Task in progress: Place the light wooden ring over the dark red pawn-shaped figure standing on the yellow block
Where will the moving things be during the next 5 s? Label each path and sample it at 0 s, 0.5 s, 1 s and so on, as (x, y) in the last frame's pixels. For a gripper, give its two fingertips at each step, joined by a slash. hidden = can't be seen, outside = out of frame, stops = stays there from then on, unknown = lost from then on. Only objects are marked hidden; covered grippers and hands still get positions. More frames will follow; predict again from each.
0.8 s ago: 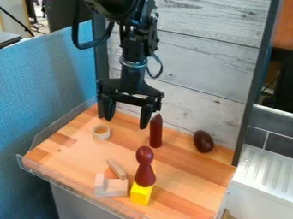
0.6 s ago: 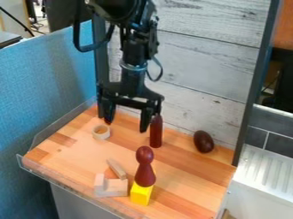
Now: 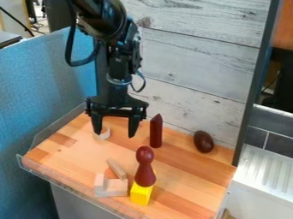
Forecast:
light wooden ring: (101, 133) (101, 133) (101, 133) (101, 133) (100, 132) (97, 132) (99, 119) (117, 121) (148, 132) (149, 137) (150, 141)
black robot gripper: (98, 134)/(130, 137) (92, 142)/(121, 139) (93, 137)/(120, 132) (92, 135)/(116, 130) (89, 135)/(111, 131) (87, 136)/(108, 132) (87, 123)/(111, 119) (103, 125)/(130, 122) (134, 134)/(162, 135) (135, 139)/(164, 142) (135, 142)/(165, 146)

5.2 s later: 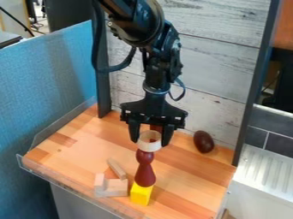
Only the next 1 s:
light wooden ring: (149, 141) (147, 161) (146, 173)
black robot gripper: (135, 142)/(164, 146) (128, 151)/(161, 155) (128, 144)/(163, 151)

